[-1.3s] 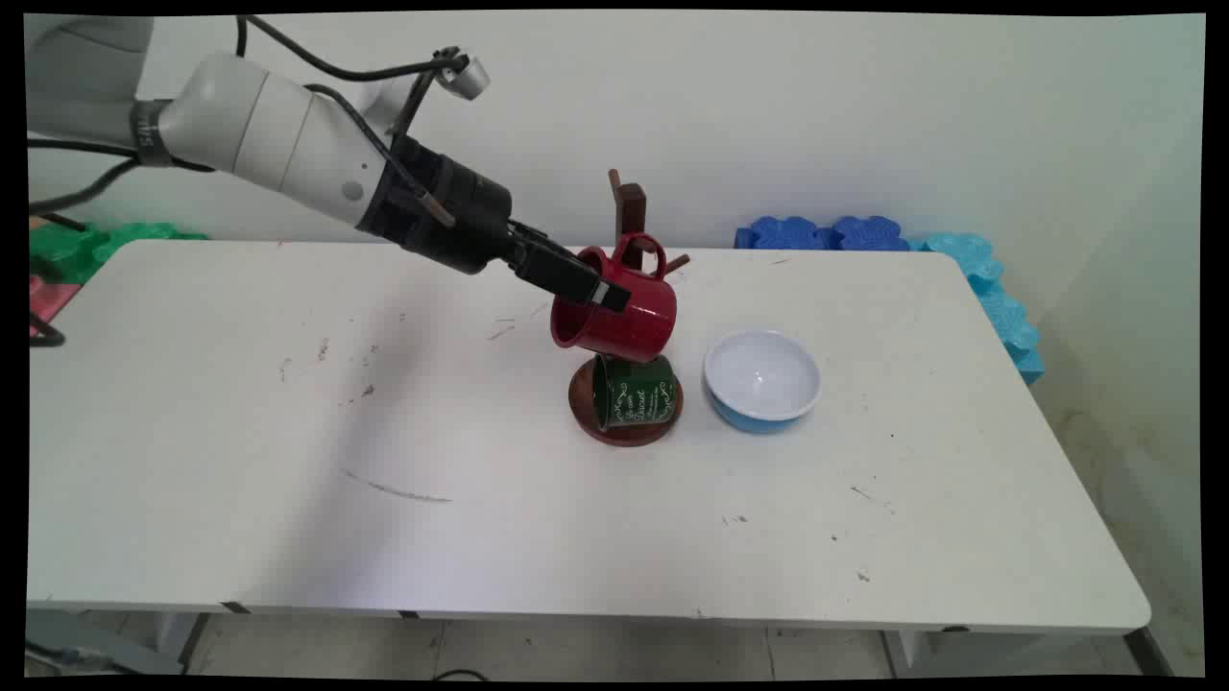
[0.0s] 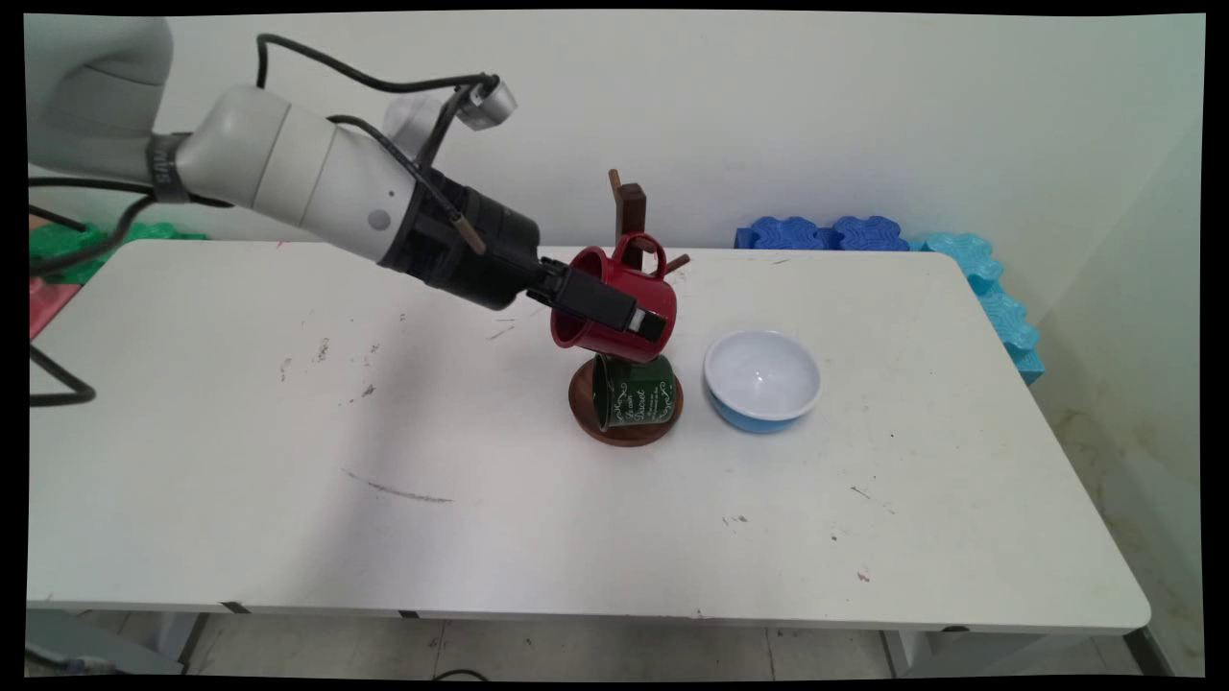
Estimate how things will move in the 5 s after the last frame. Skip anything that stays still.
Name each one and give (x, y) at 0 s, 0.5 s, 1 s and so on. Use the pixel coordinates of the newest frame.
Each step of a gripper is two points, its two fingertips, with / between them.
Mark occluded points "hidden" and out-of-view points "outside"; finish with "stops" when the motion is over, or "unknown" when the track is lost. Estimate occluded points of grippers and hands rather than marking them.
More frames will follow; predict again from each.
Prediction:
red mug: (614, 301) (615, 301) (624, 299) (624, 288) (619, 283) (615, 282) (618, 277) (621, 281) (594, 287) (558, 292) (522, 298)
black robot gripper: (663, 330)/(636, 307) (667, 335)/(647, 313) (657, 322)/(645, 311) (655, 311)/(644, 301) (649, 307)/(639, 296) (642, 310)/(633, 297) (646, 306)/(635, 293) (647, 311)/(636, 298) (613, 318)/(603, 303) (569, 325)/(563, 308) (526, 332)/(522, 313)

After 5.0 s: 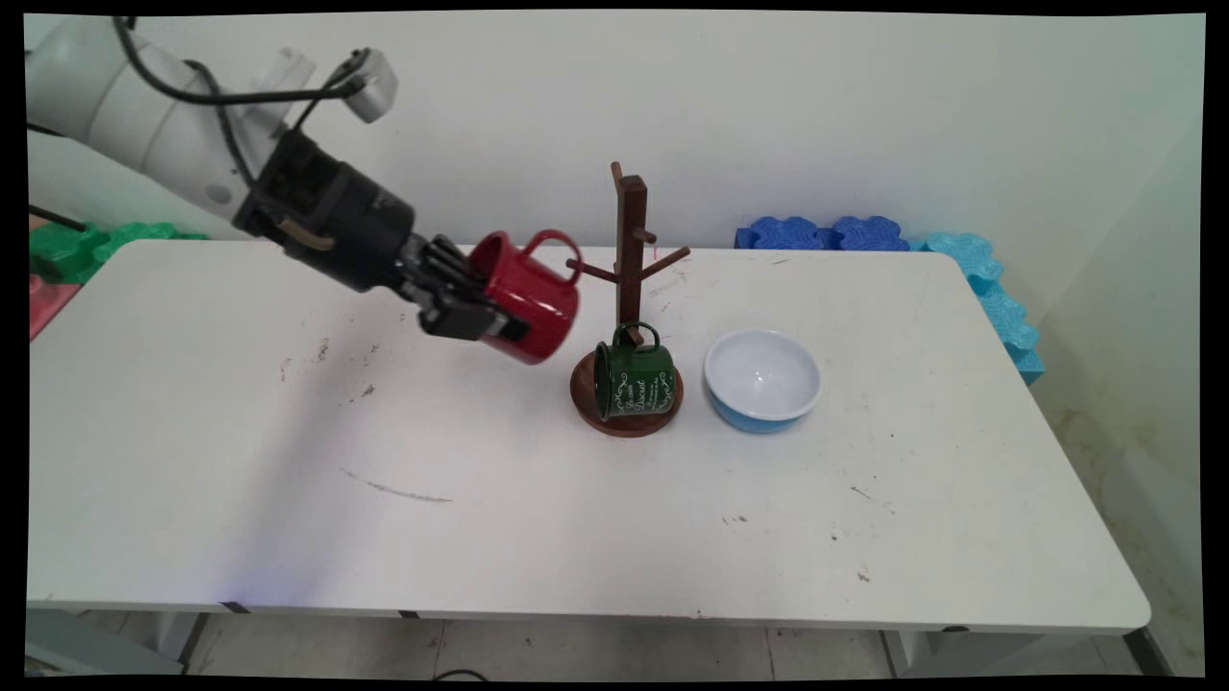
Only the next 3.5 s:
red mug: (522, 298) (491, 298) (460, 299) (456, 305) (469, 315) (481, 326) (488, 332) (495, 341)
black robot gripper: (526, 332)/(522, 313) (493, 334)/(489, 316) (459, 337)/(457, 319) (453, 342)/(451, 325) (465, 350)/(464, 333) (477, 358)/(475, 341) (482, 365)/(480, 347) (487, 377)/(484, 346)

